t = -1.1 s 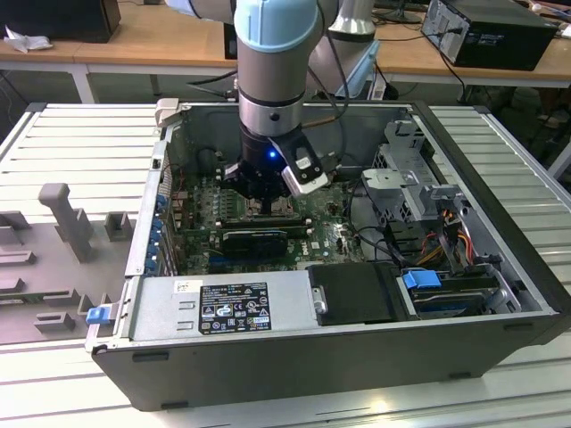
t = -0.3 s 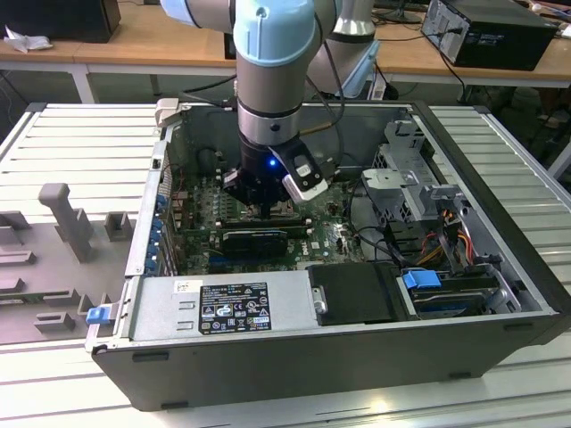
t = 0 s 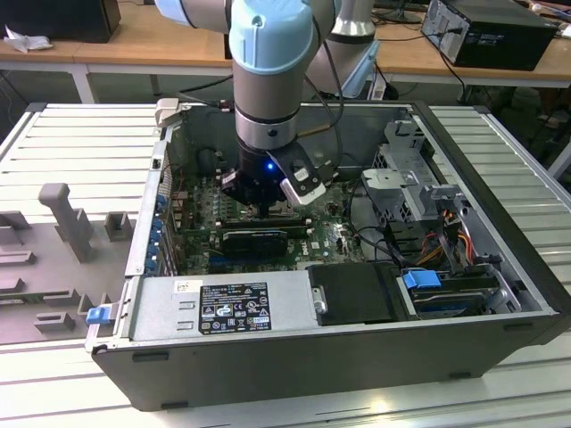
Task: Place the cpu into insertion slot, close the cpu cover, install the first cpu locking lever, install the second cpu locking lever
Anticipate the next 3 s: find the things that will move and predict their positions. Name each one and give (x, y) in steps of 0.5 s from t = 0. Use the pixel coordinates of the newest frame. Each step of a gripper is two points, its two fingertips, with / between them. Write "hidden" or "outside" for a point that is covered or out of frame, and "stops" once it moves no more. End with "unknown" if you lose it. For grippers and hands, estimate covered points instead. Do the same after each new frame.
gripper: (263, 225)/(262, 225) (257, 225)/(257, 225) (250, 227)/(250, 227) (247, 229)/(247, 229) stops

